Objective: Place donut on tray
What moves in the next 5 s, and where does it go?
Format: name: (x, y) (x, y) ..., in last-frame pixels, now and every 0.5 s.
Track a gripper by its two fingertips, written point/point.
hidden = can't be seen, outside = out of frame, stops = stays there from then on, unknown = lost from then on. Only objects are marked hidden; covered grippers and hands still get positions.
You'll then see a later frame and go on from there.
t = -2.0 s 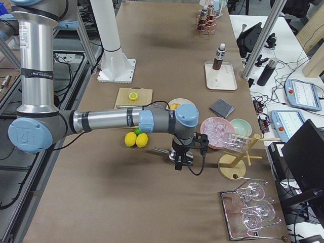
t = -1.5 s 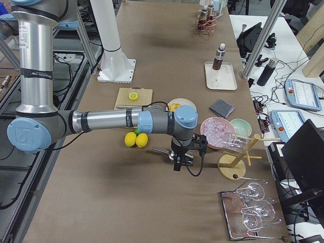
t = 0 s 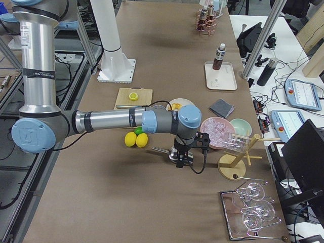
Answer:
black robot gripper: (179, 168)/(180, 165) (181, 164)/(181, 161) (182, 160)/(183, 157) (187, 144)/(187, 141) (192, 127)/(192, 123) (191, 126)/(191, 121) (188, 128)/(188, 122) (185, 128)/(185, 121) (184, 127)/(184, 120) (183, 127)/(183, 120) (182, 125)/(183, 119)

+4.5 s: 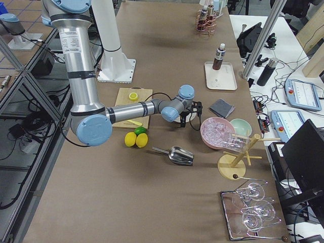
white plate: (181, 110) (181, 109) (182, 106) (185, 98) (188, 89) (195, 83) (205, 79) (215, 75) (219, 75) (220, 77) (222, 79)
yellow glazed donut: hidden hidden hidden hidden hidden (190, 82) (201, 78) (211, 74) (214, 74) (216, 76) (217, 78)
black robot gripper: (183, 127)/(183, 120) (182, 124)/(183, 119) (182, 121)/(183, 118) (186, 113)/(187, 110) (191, 105)/(191, 102) (197, 97)/(197, 94) (207, 91)/(207, 89) (217, 85)/(217, 83) (220, 85)/(220, 82) (221, 86)/(221, 83) (222, 87)/(222, 84)

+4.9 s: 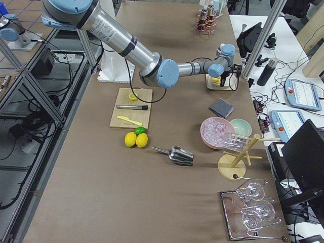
black robot gripper: (222, 87)/(222, 84) (221, 87)/(221, 84) (219, 88)/(220, 84) (214, 92)/(215, 89) (202, 105)/(202, 101) (190, 117)/(190, 113) (182, 136)/(182, 132) (180, 154)/(181, 150) (180, 167)/(181, 163) (175, 173)/(176, 169) (173, 178)/(174, 173)

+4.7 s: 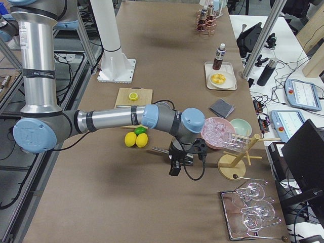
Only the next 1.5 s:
black robot gripper: (174, 176)/(175, 172) (172, 178)/(173, 174) (171, 181)/(172, 176) (170, 184)/(171, 179)

